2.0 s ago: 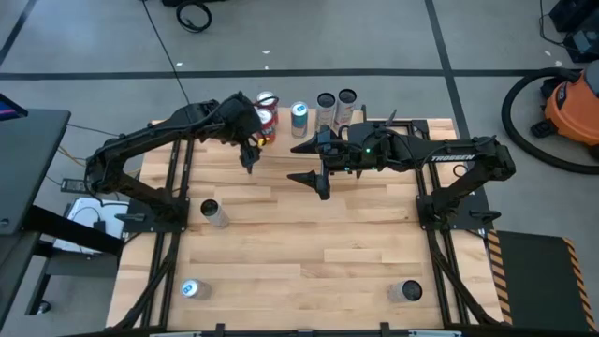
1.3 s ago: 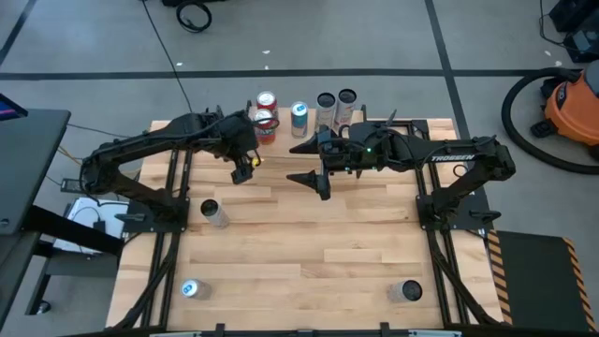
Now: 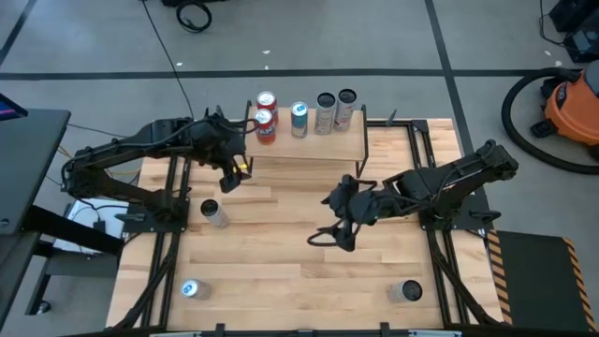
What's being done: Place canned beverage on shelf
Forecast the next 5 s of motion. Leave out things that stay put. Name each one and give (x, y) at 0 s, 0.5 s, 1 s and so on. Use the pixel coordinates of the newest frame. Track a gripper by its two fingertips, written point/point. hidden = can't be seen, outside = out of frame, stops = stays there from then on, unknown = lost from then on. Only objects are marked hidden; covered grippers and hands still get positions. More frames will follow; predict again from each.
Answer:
robot's left gripper: (246, 154)/(251, 177) (235, 164)/(242, 187) (215, 179)/(226, 200) (212, 189)/(222, 211) (203, 188)/(215, 210) (203, 188)/(217, 209) (202, 201)/(218, 219) (194, 212)/(210, 228) (193, 214)/(211, 228) (204, 213)/(221, 226) (211, 205)/(227, 218)
robot's right gripper: (318, 229)/(322, 203) (311, 222)/(314, 194) (308, 213)/(312, 185) (308, 213)/(312, 185) (309, 217)/(312, 190) stops

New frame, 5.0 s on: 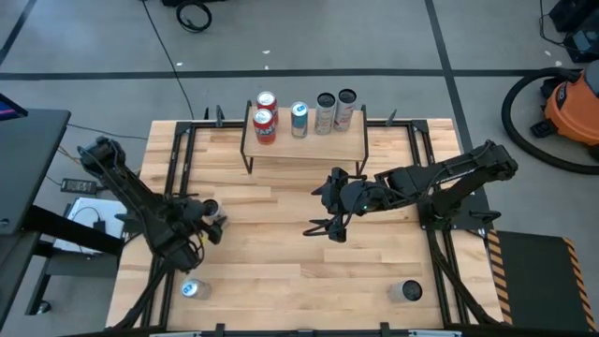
silver can with black lid: (215, 213) (217, 212) (218, 213) (228, 216) (241, 219) (252, 221) (260, 216) (268, 211) (274, 210) (278, 212) (282, 213)
robot's left gripper: (211, 205)/(227, 218) (215, 209)/(230, 221) (219, 211)/(230, 222) (224, 214)/(233, 225) (241, 219)/(248, 232) (259, 215)/(265, 230) (269, 207)/(273, 224) (275, 204)/(277, 220) (280, 207)/(281, 222) (285, 207)/(286, 224) (286, 209)/(287, 225)
robot's right gripper: (309, 221)/(312, 194) (308, 221)/(310, 194) (305, 215)/(308, 189) (306, 217)/(308, 191) (304, 220)/(303, 193) (303, 219)/(302, 192) (303, 213)/(300, 187) (302, 213)/(300, 188) (293, 212)/(291, 188) (283, 215)/(281, 191) (281, 221)/(279, 197)

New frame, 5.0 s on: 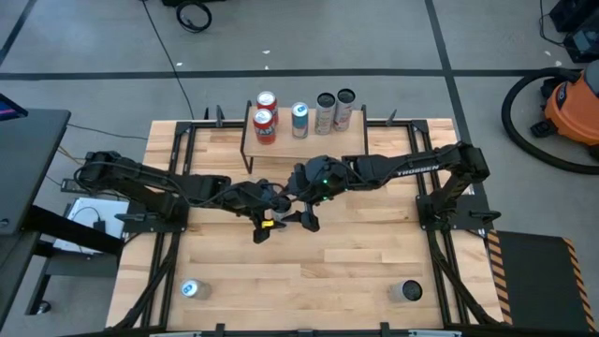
silver can with black lid: (282, 213) (283, 213) (283, 214) (286, 211) (304, 195) (333, 162) (346, 139) stops
robot's right gripper: (281, 221)/(279, 197) (281, 222)/(279, 197) (282, 218)/(281, 201) (282, 219)/(281, 201) (299, 203)/(300, 185) (332, 165)/(336, 147) (342, 136)/(349, 121) (340, 139)/(347, 125) (347, 136)/(354, 123) stops

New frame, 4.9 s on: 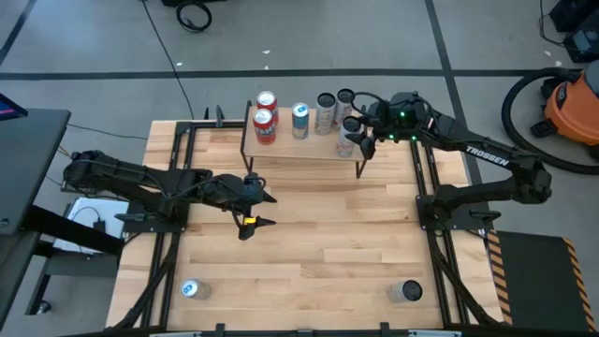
robot's right gripper: (345, 135)/(353, 121) (344, 134)/(353, 117) (343, 115)/(352, 95) (347, 84)/(360, 73) (339, 93)/(350, 82) (340, 102)/(350, 88) (342, 104)/(352, 90) (343, 102)/(351, 92) (343, 102)/(351, 92) (350, 106)/(357, 96) (349, 106)/(358, 96)

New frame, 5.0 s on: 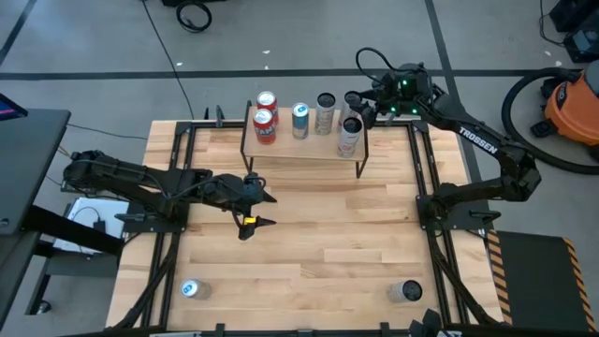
robot's right gripper: (349, 106)/(358, 96) (349, 105)/(360, 92) (366, 108)/(373, 94) (378, 135)/(378, 120) (381, 154)/(374, 135) (384, 186)/(377, 172) (382, 220)/(378, 207) (376, 259)/(383, 246) (379, 246)/(395, 236) (393, 262)/(411, 255) (399, 283)/(418, 276)

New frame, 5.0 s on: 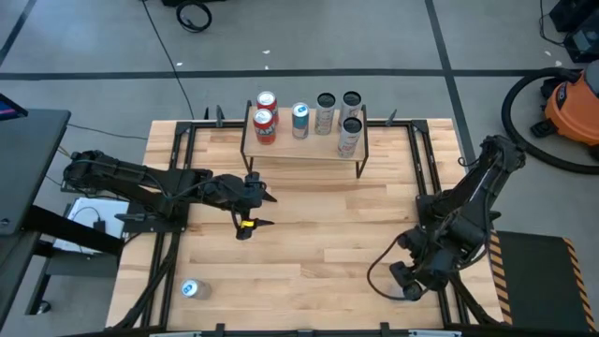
robot's right gripper: (399, 283)/(418, 276) (400, 292)/(419, 285) (403, 298)/(422, 290) (406, 301)/(424, 290) (409, 304)/(425, 291) (410, 298)/(421, 280) (414, 304)/(426, 287) (417, 305)/(431, 290) (417, 307)/(435, 296) (421, 300)/(435, 290) (409, 291)/(421, 278)

